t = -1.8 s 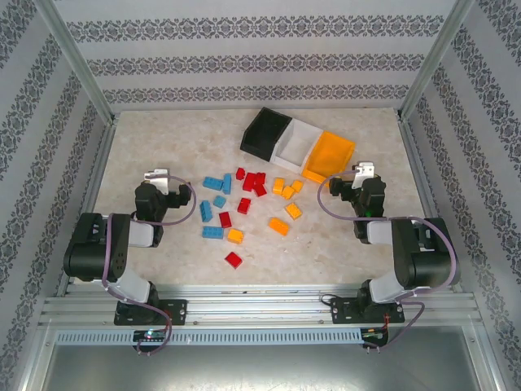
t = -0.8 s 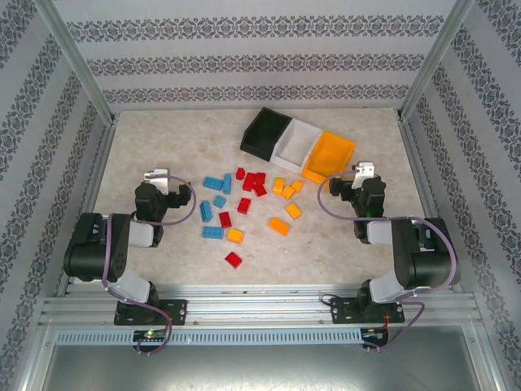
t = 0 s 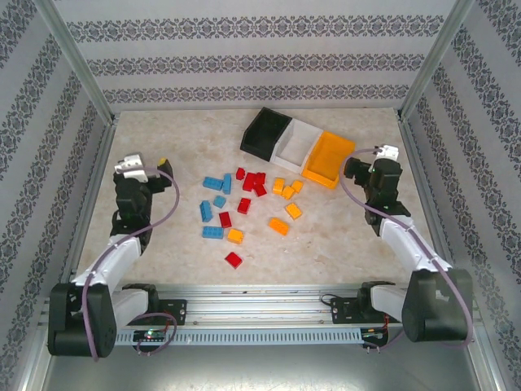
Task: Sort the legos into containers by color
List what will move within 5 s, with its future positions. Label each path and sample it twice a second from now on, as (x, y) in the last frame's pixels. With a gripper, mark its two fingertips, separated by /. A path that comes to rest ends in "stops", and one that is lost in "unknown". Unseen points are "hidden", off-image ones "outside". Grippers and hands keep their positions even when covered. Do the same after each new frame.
long orange lego brick: (278, 226) (278, 226) (278, 226) (278, 226) (278, 226) (278, 226) (278, 226) (278, 226) (292, 208) (315, 178) (332, 155)
robot's left gripper: (130, 166)/(161, 160) (138, 170)/(168, 162) (172, 198)/(198, 190) (179, 206)/(204, 197) (180, 208)/(203, 198) (180, 209)/(204, 199) (180, 210)/(204, 199) (181, 210)/(204, 199) (182, 211)/(205, 200) (184, 210)/(207, 199) (204, 212)/(224, 201)
robot's right gripper: (355, 159)/(384, 166) (347, 172)/(373, 185) (289, 212)/(314, 216) (268, 231)/(289, 224) (268, 228)/(286, 220) (269, 230)/(285, 222) (271, 231)/(285, 224) (275, 228)/(283, 225) (279, 220)/(286, 218) (327, 155)/(334, 159) (331, 148)/(337, 153)

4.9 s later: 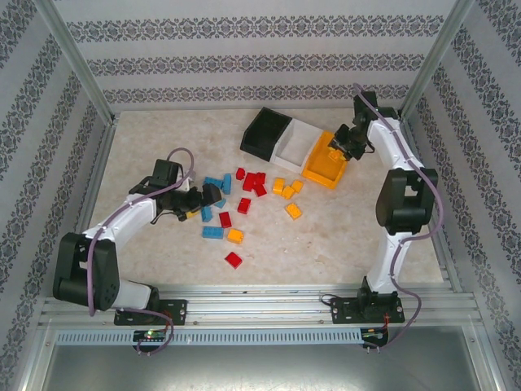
long orange lego brick: (334, 155) (327, 157) (320, 160) hidden hidden hidden hidden hidden hidden hidden (319, 160)
orange lego brick: (293, 211) (293, 211) (293, 211) (293, 211) (293, 211) (293, 211) (293, 209) (293, 208) (294, 207) hidden (330, 156)
robot's left gripper: (199, 210)/(220, 199) (207, 214)/(226, 202) (208, 209)/(227, 198) (208, 208)/(228, 198) (209, 212)/(232, 206) (209, 212)/(232, 205) (208, 212)/(231, 205) (208, 212)/(231, 205) (207, 213)/(230, 206) (210, 208)/(235, 206) (216, 220)/(242, 224)
robot's right gripper: (333, 150)/(339, 155) (319, 152)/(325, 156) (315, 153)/(326, 161) (304, 145)/(320, 151) (287, 211)/(308, 209) (284, 218)/(302, 214) (285, 215)/(300, 213) (289, 211)/(295, 210) (292, 206)/(298, 206) (319, 166)/(324, 168) (322, 158)/(326, 160)

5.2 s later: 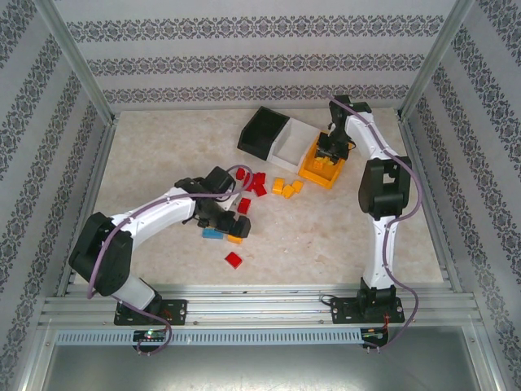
orange lego brick: (328, 160) (325, 172) stops
robot's left gripper: (218, 227)/(244, 234) (220, 242)/(244, 253) (226, 252)/(246, 265) (226, 253)/(244, 266) (227, 259)/(243, 271) (228, 259)/(242, 269) (238, 244)/(253, 254) (226, 253)/(243, 264) (228, 259)/(243, 270) (229, 259)/(240, 267) (244, 236)/(256, 241)
robot's right gripper: (321, 160)/(325, 162) (318, 160)/(327, 164) (318, 161)/(331, 167) (320, 167)/(334, 173) (320, 173)/(334, 179) (320, 174)/(333, 180) (324, 183)/(337, 191) (311, 198)/(326, 206) (312, 203)/(327, 211) (313, 203)/(328, 210) (316, 211)/(331, 218)

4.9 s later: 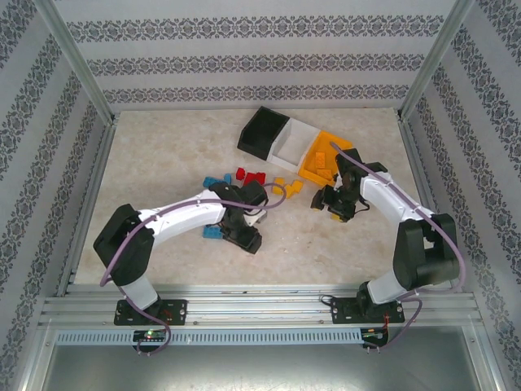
robot's left gripper: (240, 244)/(252, 250) (267, 180)/(279, 179) (285, 160)/(294, 152) (283, 149)/(294, 133) (284, 139)/(297, 125) (236, 162)/(257, 156) (182, 231)/(203, 216) (181, 235)/(202, 217) (181, 240)/(200, 220) (180, 235)/(199, 215) (181, 235)/(200, 215)
robot's right gripper: (316, 209)/(331, 217) (316, 214)/(331, 221) (315, 227)/(329, 235) (319, 236)/(333, 245) (313, 235)/(329, 244) (283, 219)/(300, 223) (244, 233)/(259, 223) (237, 243)/(250, 228) (232, 242)/(244, 229) (236, 238)/(242, 232) (241, 225)/(247, 220)

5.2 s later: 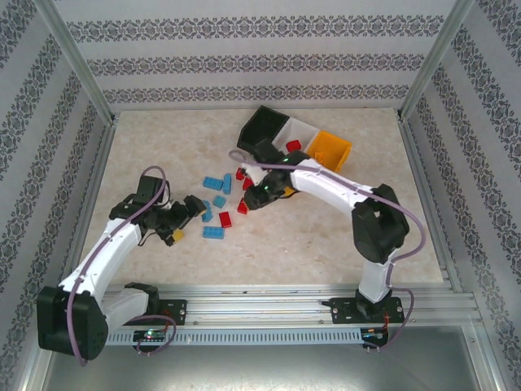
square orange lego brick: hidden hidden (325, 159) (322, 166) (321, 169) hidden hidden (321, 169) stops
long blue lego brick: (206, 211) (206, 211) (206, 211) (206, 211) (206, 211) (204, 212) (206, 206) (232, 176) (269, 145) (288, 132) (288, 144)
robot's left gripper: (184, 232)/(203, 212) (199, 218)/(221, 201) (193, 223)/(217, 209) (193, 231)/(212, 223) (197, 217)/(214, 213) (202, 215)/(210, 214) (199, 211)/(206, 210) (222, 188)/(226, 184) (277, 141)/(280, 136) (289, 128)/(291, 124) (290, 136)/(295, 126)
robot's right gripper: (250, 206)/(256, 202) (308, 160)/(315, 163) (318, 155)/(325, 159) (317, 156)/(330, 162) (322, 173)/(336, 180) (310, 184)/(324, 190) (304, 186)/(318, 191) (313, 202)/(326, 209) (316, 218)/(329, 227) (321, 234)/(333, 245) (319, 238)/(332, 251)

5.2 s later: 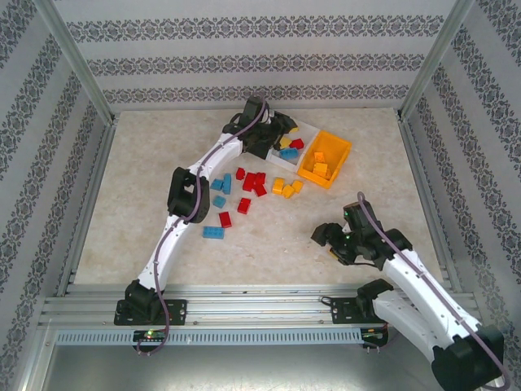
long orange lego brick: (319, 160) (319, 160) (319, 160) (319, 160) (319, 160) (322, 162) (339, 170) (348, 174) stops
orange lego brick: (322, 173) (322, 173) (322, 173) (322, 173) (322, 173) (326, 175) (343, 183) (354, 187) (352, 187) hidden hidden
square orange lego brick: (321, 169) (321, 169) (321, 169) (321, 169) (321, 169) (324, 170) (341, 179) (352, 185) (350, 184) hidden hidden
red lego brick: (296, 144) (296, 144) (296, 144) (296, 144) (296, 144) (294, 145) hidden (317, 163) hidden hidden hidden
long blue lego brick: (288, 153) (291, 156) (291, 156) (291, 156) (291, 156) (293, 157) (308, 167) (317, 173) stops
black bin: (263, 132) (263, 132) (263, 132) (263, 132) (263, 132) (265, 134) (277, 145) (285, 151) stops
white bin: (293, 144) (293, 144) (293, 144) (293, 144) (293, 144) (296, 146) (309, 156) (318, 162) stops
orange bin: (324, 159) (324, 159) (324, 159) (324, 159) (324, 159) (327, 161) (342, 169) (352, 174) stops
robot's left gripper: (289, 140)/(295, 129) (270, 142)/(283, 134) (270, 150)/(282, 145) (270, 141)/(282, 135) (213, 156)/(224, 149) (200, 160)/(212, 152) (201, 167)/(212, 159) (201, 168)/(212, 160) (200, 170)/(212, 162) stops
robot's right gripper: (314, 239)/(328, 251) (305, 229)/(321, 239) (313, 207)/(327, 218) (307, 154)/(315, 161) (283, 133)/(290, 138) (290, 153)/(299, 157) (312, 167)/(322, 172) (305, 164)/(314, 173) (316, 162)/(320, 171) (313, 168)/(317, 175) (312, 167)/(317, 177)

